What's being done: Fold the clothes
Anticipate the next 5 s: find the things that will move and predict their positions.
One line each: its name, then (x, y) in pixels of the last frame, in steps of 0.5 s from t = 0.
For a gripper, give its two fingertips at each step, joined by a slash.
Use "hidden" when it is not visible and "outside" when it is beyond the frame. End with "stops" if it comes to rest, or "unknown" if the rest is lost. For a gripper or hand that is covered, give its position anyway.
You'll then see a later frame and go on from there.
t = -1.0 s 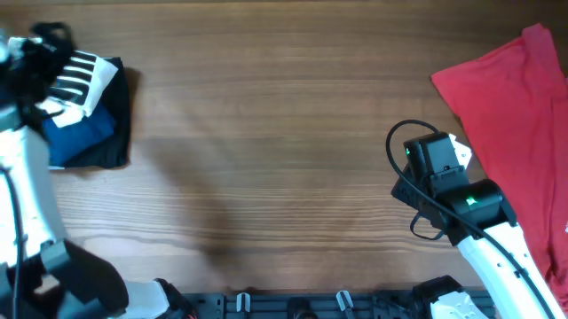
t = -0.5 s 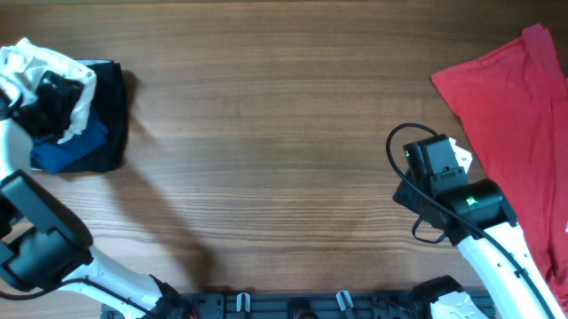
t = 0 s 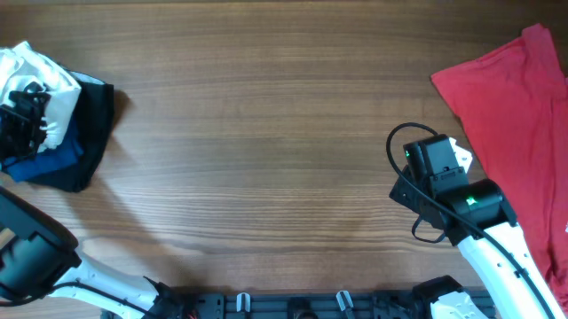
robot's left gripper: (43, 130)/(50, 96) (78, 69)/(107, 42) (189, 135)/(232, 126) (173, 167)/(219, 160) (133, 194)/(185, 192) (138, 218)/(188, 212) (138, 218)/(189, 213) (138, 218)/(189, 213) (138, 218)/(189, 213) (138, 218)/(189, 213) (143, 202)/(190, 198)
robot's right gripper: (404, 184)/(432, 199) (395, 177)/(433, 193) (349, 159)/(381, 164) (393, 177)/(431, 186) (426, 181)/(474, 192) (426, 185)/(473, 197) (409, 167)/(460, 161) (387, 169)/(435, 160) stops

